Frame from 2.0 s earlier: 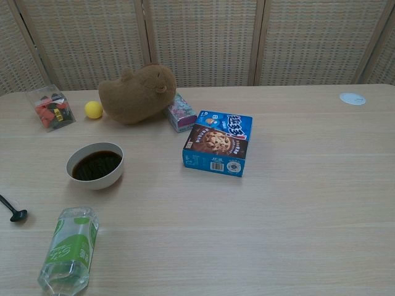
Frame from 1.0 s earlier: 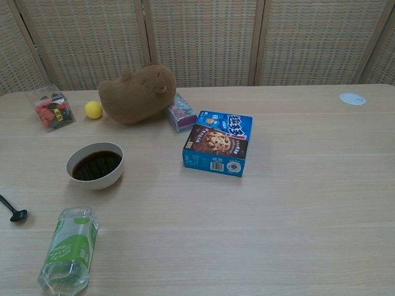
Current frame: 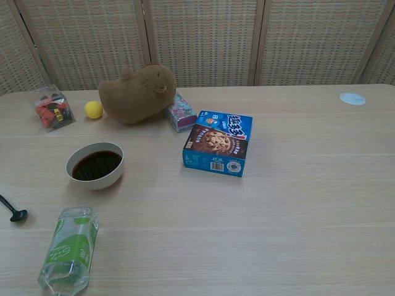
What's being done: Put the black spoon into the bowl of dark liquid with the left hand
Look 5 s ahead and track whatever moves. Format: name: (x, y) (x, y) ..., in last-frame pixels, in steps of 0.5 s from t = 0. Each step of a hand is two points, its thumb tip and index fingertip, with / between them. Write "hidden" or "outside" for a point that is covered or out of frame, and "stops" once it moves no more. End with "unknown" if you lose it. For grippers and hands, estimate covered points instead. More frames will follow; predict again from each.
black spoon: (12, 209) (12, 209) (12, 209) (12, 209) (12, 209) (12, 209) (12, 209) (12, 210) (16, 206) (16, 206) (17, 202)
left robot hand: outside outside outside outside outside (0, 194)/(1, 187) (0, 199)/(2, 192) (0, 201)/(4, 195) (1, 200)/(4, 195) (1, 199)/(4, 195) (0, 194)/(2, 192)

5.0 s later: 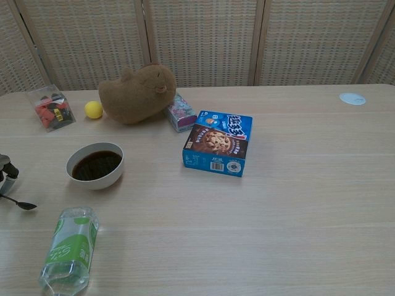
black spoon: (17, 202) (7, 166) (19, 142) (45, 133) (74, 141) (89, 153) (96, 157) (100, 154) (96, 155) (111, 159) (107, 155)
left robot hand: (0, 194)/(2, 192) (0, 149)/(0, 141) (11, 120)/(17, 116) (40, 110)/(48, 108) (73, 119)/(81, 116) (90, 132)/(98, 128) (97, 134)/(105, 131) (100, 130)/(108, 127) (96, 131)/(104, 128) (114, 137)/(122, 133) (107, 133)/(115, 129)

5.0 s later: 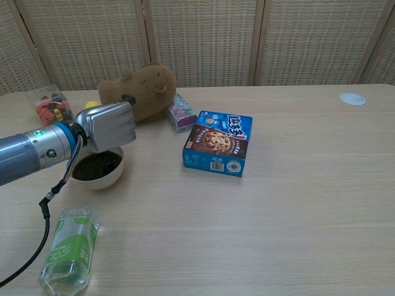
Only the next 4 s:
black spoon: (107, 155) (98, 161) (109, 154) (88, 154) (99, 152) stops
left robot hand: (107, 133)/(115, 129) (99, 139)/(107, 136) (109, 132)/(117, 128) (86, 131)/(94, 127) (80, 122)/(101, 97) (33, 131)/(63, 92) (12, 90)/(0, 52) outside outside

